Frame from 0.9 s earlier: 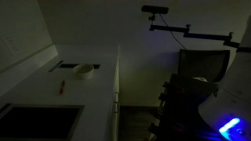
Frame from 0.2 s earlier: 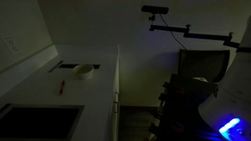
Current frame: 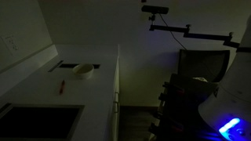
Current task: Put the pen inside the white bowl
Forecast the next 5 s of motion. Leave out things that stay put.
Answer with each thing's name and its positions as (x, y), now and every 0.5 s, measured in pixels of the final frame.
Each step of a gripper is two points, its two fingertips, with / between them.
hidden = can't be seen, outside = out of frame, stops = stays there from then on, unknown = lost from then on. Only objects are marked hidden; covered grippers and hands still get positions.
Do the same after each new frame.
red pen: (62, 87) (62, 87) (62, 87) (62, 87) (62, 87) (62, 87) (62, 87) (62, 87) (62, 87) (60, 81) (61, 71)
gripper: (142, 2)/outside (109, 40)/(89, 40) (94, 55)/(73, 55) (94, 54)/(73, 55) (90, 61)/(69, 63) (76, 77)/(56, 79) (69, 83)/(50, 86) (68, 86)/(51, 89) (65, 89)/(58, 91) (61, 87)/(58, 88) (60, 71)/(57, 71)

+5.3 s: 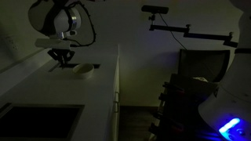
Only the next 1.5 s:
red pen: (64, 64) (74, 64) (80, 64) (84, 67)
gripper: (66, 66)/(63, 66) (75, 65)/(72, 65) (82, 65)/(79, 65) (86, 67)/(83, 67)

